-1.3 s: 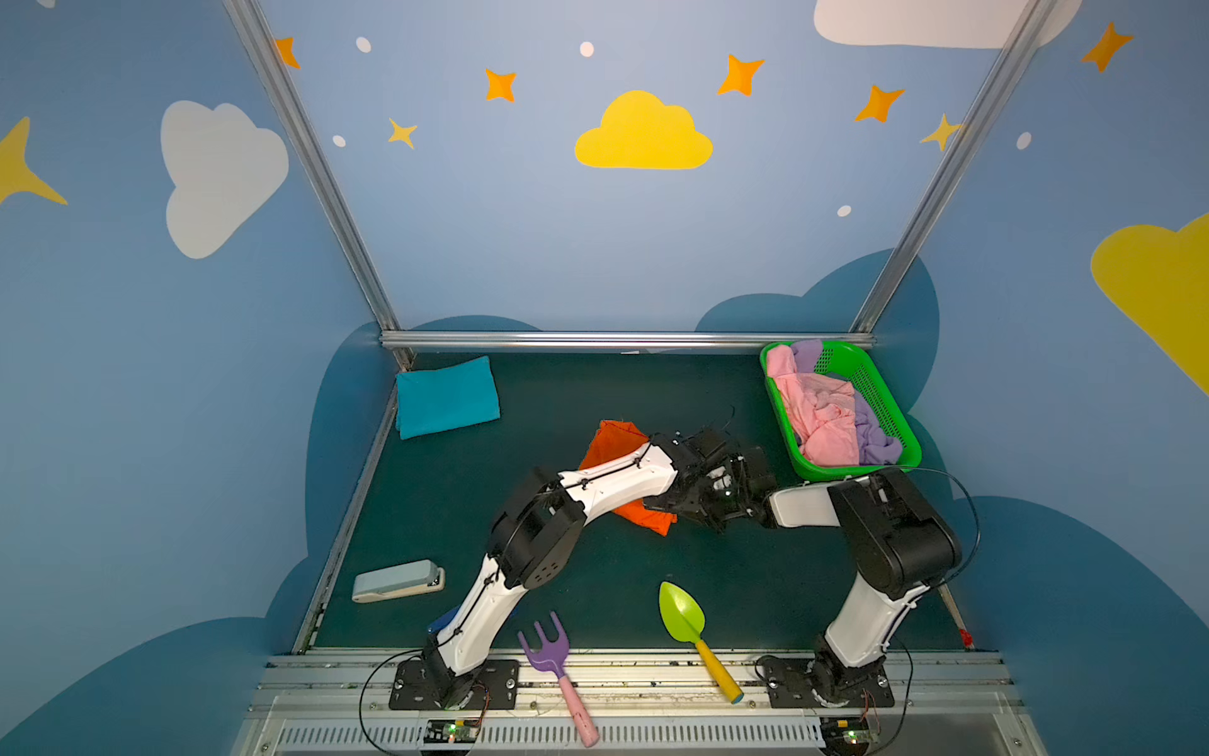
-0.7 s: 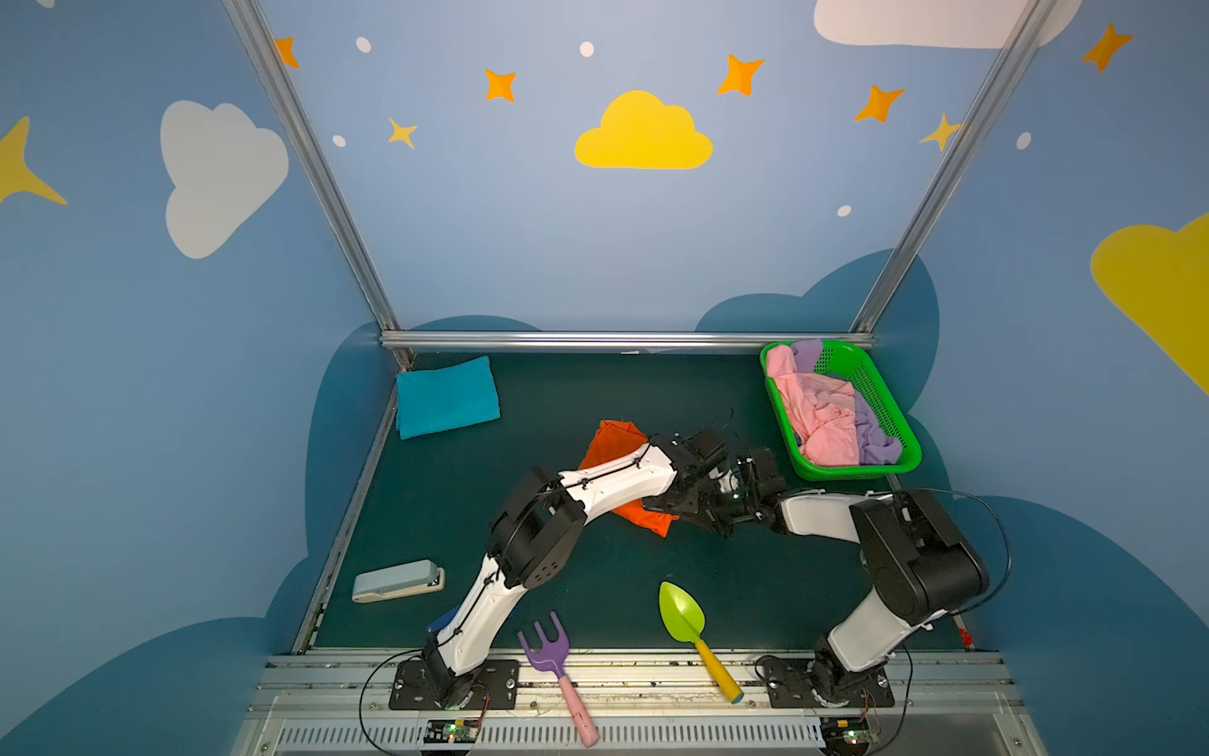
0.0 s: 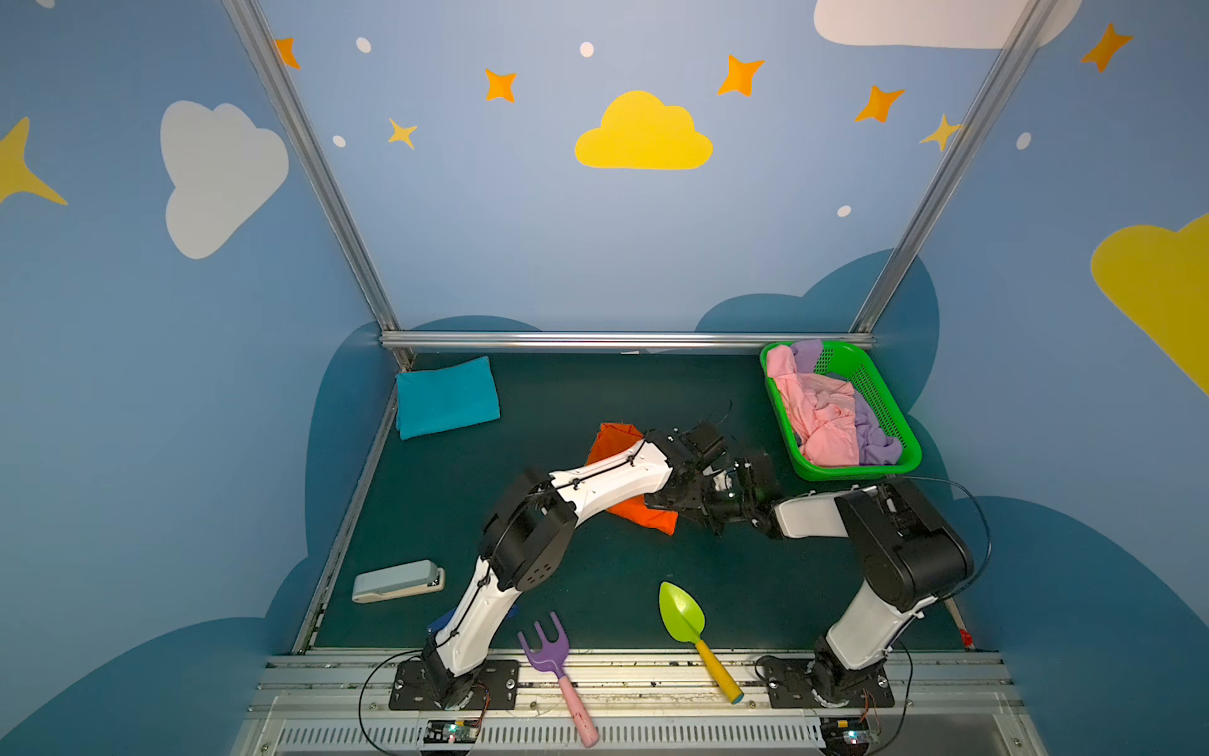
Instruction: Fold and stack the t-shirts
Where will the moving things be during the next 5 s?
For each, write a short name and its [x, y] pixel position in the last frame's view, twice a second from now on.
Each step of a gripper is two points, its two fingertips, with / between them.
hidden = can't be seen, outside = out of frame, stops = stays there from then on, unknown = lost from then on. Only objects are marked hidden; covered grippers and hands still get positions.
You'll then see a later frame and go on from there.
orange t-shirt: [637, 476] [636, 478] [635, 479] [635, 480] [642, 475] [649, 471] [649, 469] [644, 469] [648, 467] [657, 466] [661, 466]
robot's left gripper: [676, 504]/[676, 504] [676, 505]/[676, 505] [676, 511]/[680, 511] [674, 522]/[686, 522] [657, 489]/[666, 487] [650, 513]/[656, 512] [652, 466]/[666, 463] [575, 457]/[595, 450] [586, 479]/[603, 472] [606, 486]/[626, 478] [591, 482]/[617, 470]
robot's right gripper: [668, 509]/[668, 509] [659, 520]/[661, 523] [684, 522]/[691, 530] [716, 508]/[717, 510] [694, 461]/[695, 463] [693, 455]/[694, 456] [697, 416]/[702, 418] [703, 477]/[708, 478] [697, 455]/[702, 456] [707, 427]/[712, 428] [735, 435]/[745, 438]

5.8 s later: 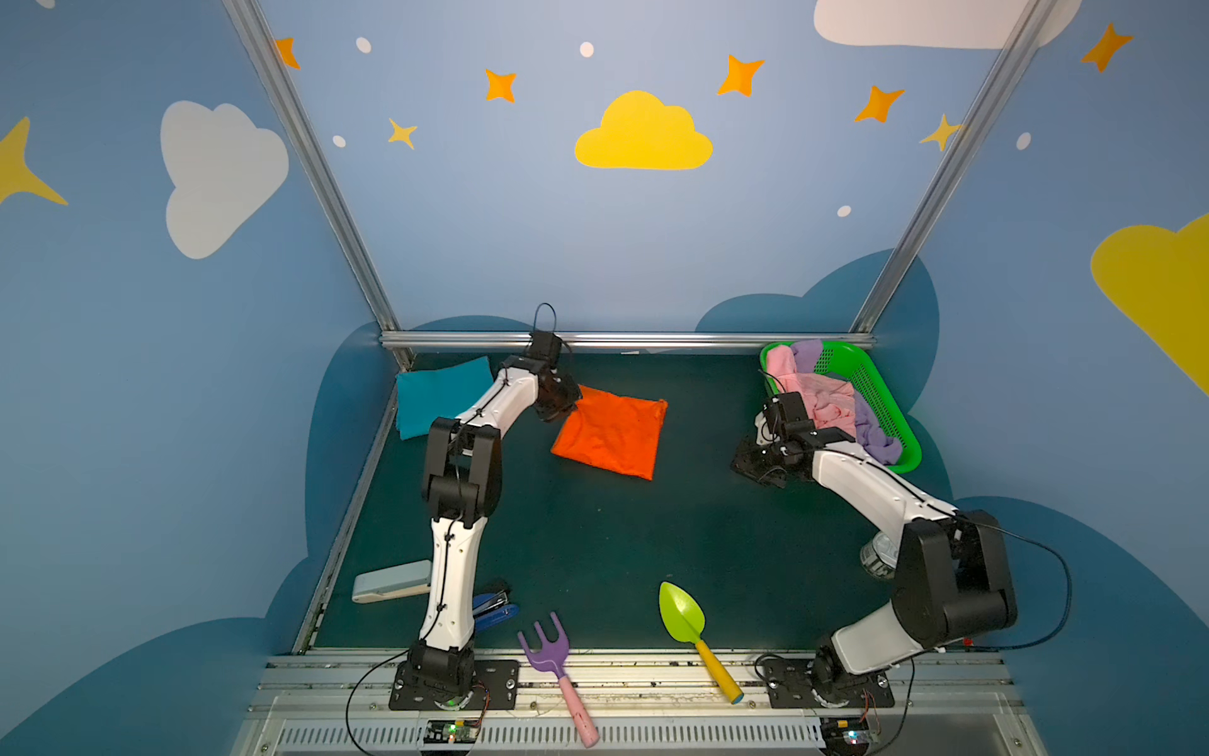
orange t-shirt: [612, 431] [550, 395] [525, 392] [497, 387] [468, 382] [468, 393] stops
robot's left gripper: [575, 407]/[575, 407] [512, 377]/[512, 377] [486, 368]/[486, 368] [460, 345]/[460, 345] [430, 355]/[430, 355] [413, 401]/[421, 395] [385, 386]/[398, 377] [408, 392]/[436, 366] [413, 489]/[448, 451] [409, 505]/[450, 474] [424, 484]/[465, 461]
robot's right gripper: [730, 466]/[739, 470] [709, 477]/[716, 480] [694, 484]/[699, 487] [689, 485]/[693, 487] [685, 488]/[689, 489] [683, 487]/[687, 488] [682, 487]/[685, 489] [703, 443]/[713, 445] [739, 455]/[781, 453] [753, 477]/[797, 476] [773, 477]/[817, 481]

